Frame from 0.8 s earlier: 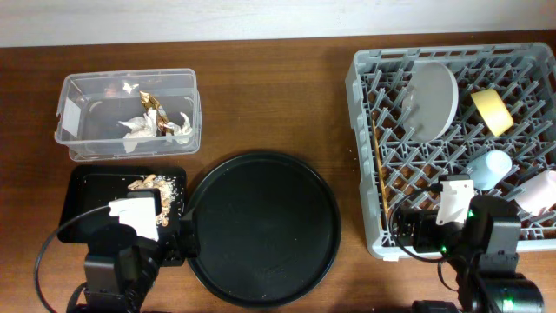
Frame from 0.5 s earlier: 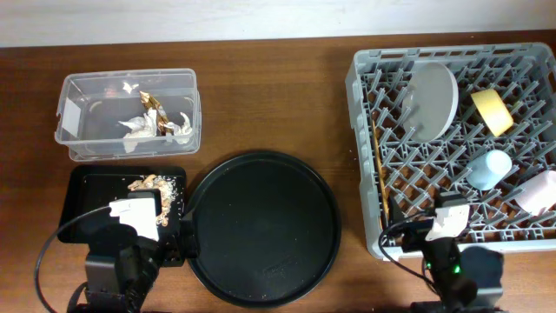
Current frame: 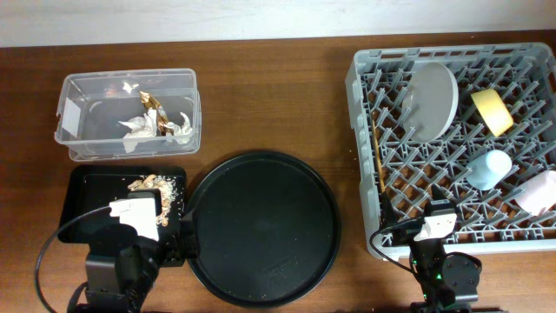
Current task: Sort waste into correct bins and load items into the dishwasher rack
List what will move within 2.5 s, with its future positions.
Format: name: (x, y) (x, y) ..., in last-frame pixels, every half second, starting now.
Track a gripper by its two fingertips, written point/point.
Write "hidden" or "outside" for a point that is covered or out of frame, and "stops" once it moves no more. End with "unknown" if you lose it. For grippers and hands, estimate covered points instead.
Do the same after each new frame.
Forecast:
robot's left gripper: (145, 215)/(194, 212) (145, 215)/(194, 212) (148, 221)/(195, 218) (155, 197)/(202, 202) stops

